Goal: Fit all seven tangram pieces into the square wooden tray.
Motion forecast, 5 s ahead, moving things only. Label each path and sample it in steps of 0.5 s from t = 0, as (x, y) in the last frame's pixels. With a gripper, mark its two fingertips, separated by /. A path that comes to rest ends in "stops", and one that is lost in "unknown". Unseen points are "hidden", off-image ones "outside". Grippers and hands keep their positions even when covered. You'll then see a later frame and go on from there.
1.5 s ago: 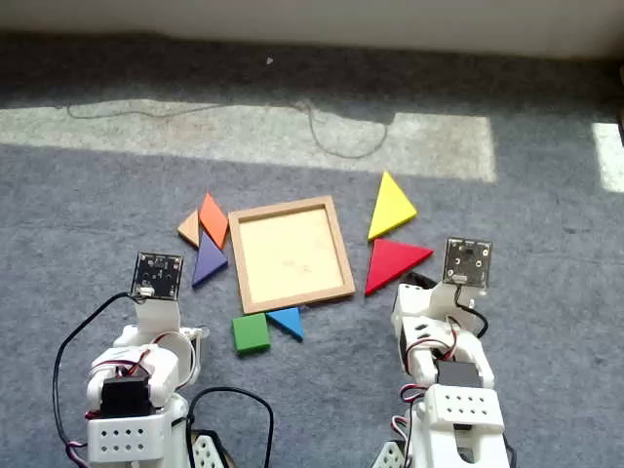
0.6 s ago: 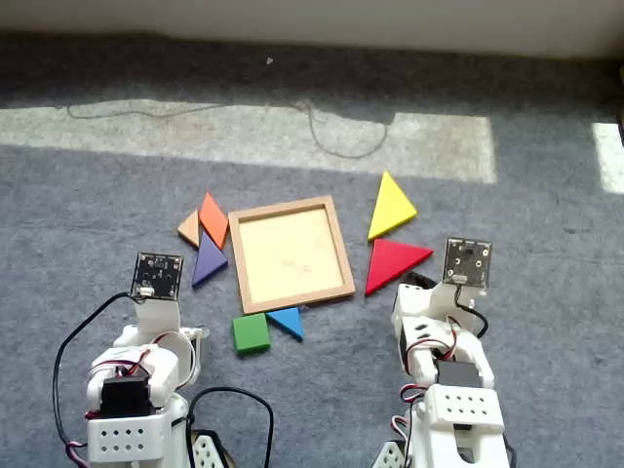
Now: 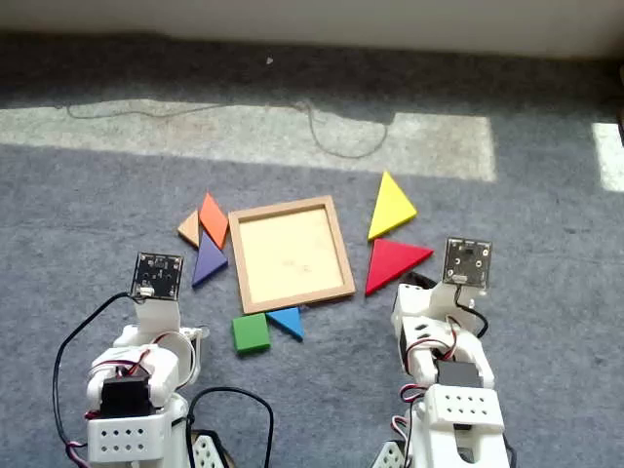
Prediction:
right gripper: (409, 275)/(421, 279) (401, 276)/(414, 279) (394, 276)/(408, 280) (390, 278)/(403, 281) (393, 276)/(406, 279) (410, 263)/(424, 265) (410, 238)/(426, 239) (387, 208)/(411, 210) (375, 199)/(412, 207) (376, 205)/(412, 214) (378, 204)/(410, 214)

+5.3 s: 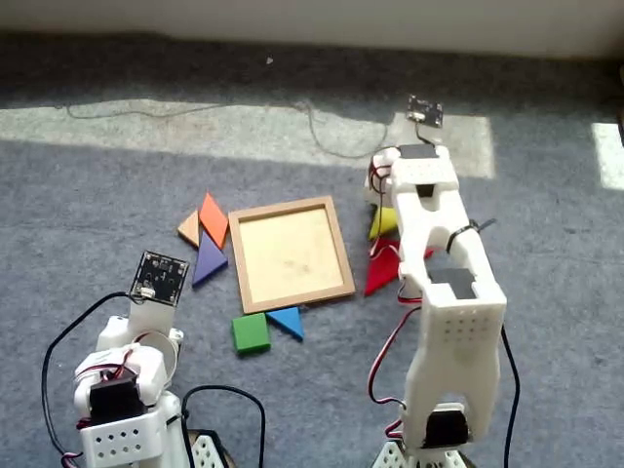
large yellow triangle: (392, 208) (383, 203) (342, 217) (283, 250) (272, 261) (272, 261) (273, 260) (271, 260) (265, 258) stops
right gripper: (381, 203)/(409, 214) (373, 199)/(402, 207) (331, 216)/(360, 215) (270, 252)/(299, 243) (260, 264)/(291, 253) (269, 261)/(300, 250) (284, 261)/(311, 250) (289, 269)/(314, 257) (294, 263)/(319, 252) (319, 254)/(346, 245) (369, 255)/(403, 258)

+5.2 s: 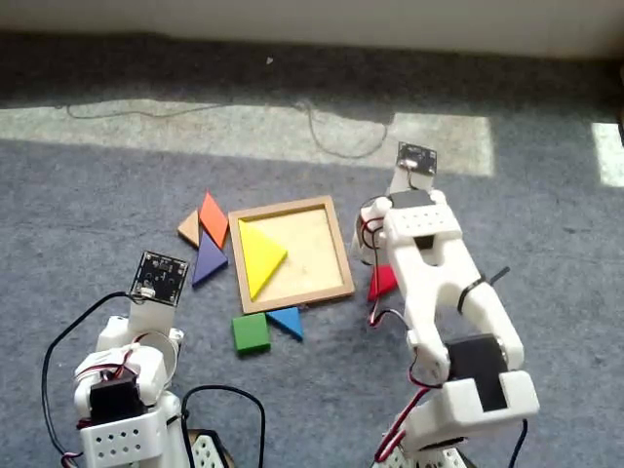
large red triangle: (396, 268) (399, 267) (402, 260) (409, 253) (409, 253) (410, 255) (415, 261) stops
right gripper: (373, 261)/(410, 269) (376, 250)/(411, 274) (381, 243)/(414, 267) (392, 232)/(426, 261) (398, 216)/(430, 246) (404, 222)/(435, 254) (402, 220)/(437, 252) (398, 226)/(439, 258) (393, 237)/(442, 270) (397, 233)/(444, 268) (402, 230)/(447, 266)

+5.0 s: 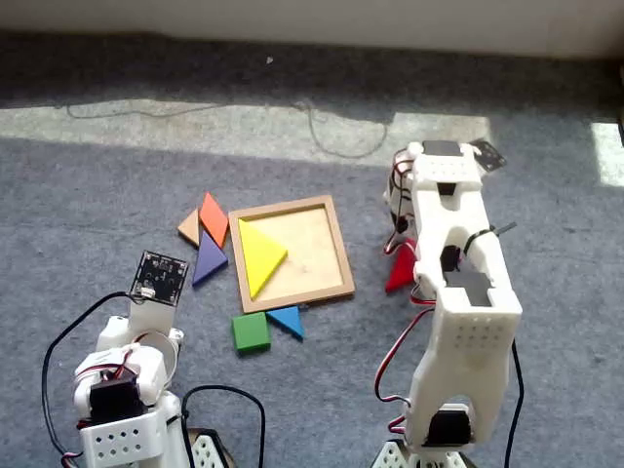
large red triangle: (416, 262) (417, 263) (419, 266) (419, 265) (420, 267) (420, 268) (420, 268) (419, 267) (394, 266) (363, 284) (365, 286)
right gripper: (402, 230)/(447, 266) (404, 231)/(449, 265) (403, 238)/(447, 264) (403, 237)/(443, 259) (394, 231)/(429, 253) (393, 231)/(438, 260) (401, 237)/(447, 263) (403, 238)/(448, 263) (403, 240)/(429, 256) (388, 248)/(406, 256) (376, 242)/(396, 246)

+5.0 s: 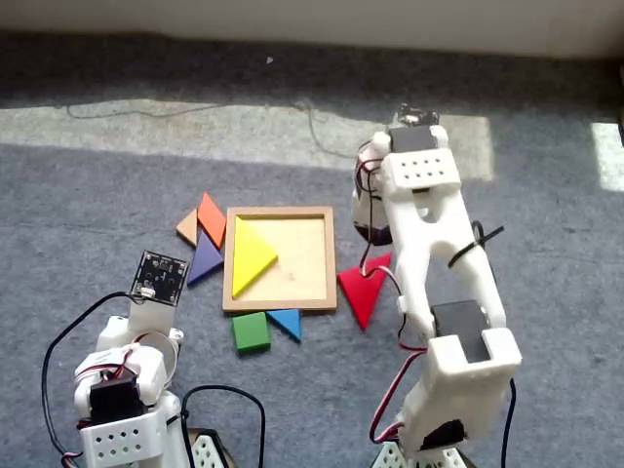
large red triangle: (365, 286) (365, 286) (365, 286) (365, 285) (365, 284) (368, 283) (375, 281) (395, 279) stops
right gripper: (376, 242)/(396, 246) (380, 271)/(401, 268) (367, 291)/(394, 284) (348, 290)/(384, 286) (343, 287)/(382, 284) (347, 287)/(384, 286) (356, 286)/(390, 281) (372, 284)/(408, 277) (374, 284)/(413, 278) (367, 273)/(414, 277) (368, 272)/(414, 278)

